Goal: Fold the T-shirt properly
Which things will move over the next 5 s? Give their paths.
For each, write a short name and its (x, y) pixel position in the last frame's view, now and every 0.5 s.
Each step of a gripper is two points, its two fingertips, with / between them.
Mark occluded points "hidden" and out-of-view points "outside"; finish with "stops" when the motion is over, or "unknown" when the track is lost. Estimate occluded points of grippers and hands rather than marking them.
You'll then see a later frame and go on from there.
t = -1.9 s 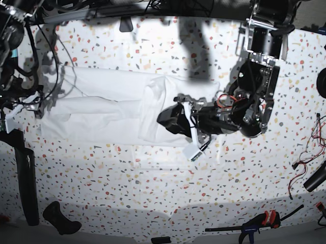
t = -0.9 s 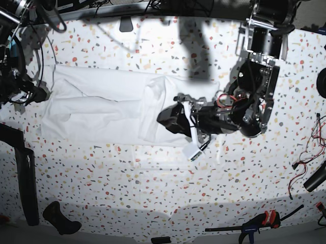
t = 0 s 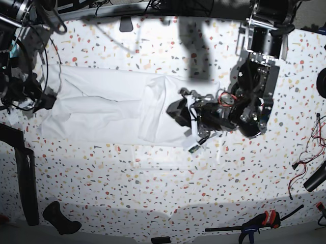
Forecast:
white T-shirt: (127, 108) (128, 109) (128, 109) (129, 119) (129, 121) (147, 122) (170, 124) (181, 122) (185, 121) (187, 121) (191, 118)
robot's left gripper: (174, 117)/(167, 109) (179, 111)/(172, 104) (180, 100)/(173, 92) (180, 103)/(173, 96) (212, 130)/(205, 123) (227, 116)/(219, 110) (229, 109)/(222, 103) (228, 105)/(221, 99) (227, 105)/(220, 99) (244, 102)/(237, 96) (256, 116)/(249, 111)
robot's right gripper: (53, 113)/(44, 109) (71, 111)/(61, 109) (67, 119)/(66, 119) (67, 146)/(66, 146) (67, 151)/(66, 151) (101, 155)/(100, 155) (150, 158)/(149, 159) (183, 146)/(181, 147) (214, 132)/(205, 137) (214, 140)/(205, 145) (230, 142)/(220, 148)

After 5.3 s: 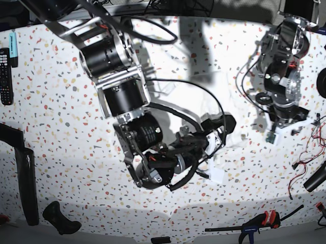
white T-shirt: (194, 114) (194, 115) (194, 115) (195, 116) (204, 113) (214, 109) (214, 106) stops
robot's left gripper: (292, 134)/(284, 130) (298, 130)/(290, 127) (262, 140)/(252, 136) (210, 91)/(202, 85) (216, 97)/(209, 92) (253, 110)/(246, 106) (248, 114)/(240, 110) (248, 138)/(240, 135) (203, 150)/(197, 144) (202, 125)/(196, 120) (203, 119)/(197, 115)
robot's right gripper: (239, 138)/(230, 145) (231, 183)/(223, 188) (180, 210)/(168, 213) (186, 177)/(175, 183) (178, 154)/(168, 160) (183, 119)/(173, 126) (197, 96)/(188, 106) (161, 123)/(149, 131) (95, 133)/(82, 137) (95, 134)/(83, 138) (98, 135)/(85, 139)

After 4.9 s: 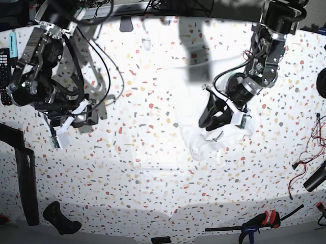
robot's left gripper: (203, 118)/(198, 115) (194, 126)/(188, 121) (197, 149)/(190, 142) (235, 148)/(227, 144) (275, 111)/(267, 108) (285, 79)/(277, 76) (283, 31)/(275, 28) (282, 6)/(275, 2) outside outside outside
robot's right gripper: (96, 133)/(83, 137) (99, 139)/(87, 143) (100, 139)/(87, 143) (86, 137)/(74, 141) (89, 92)/(78, 98) (69, 68)/(55, 75) (55, 21)/(42, 28) outside/(46, 1) outside outside outside

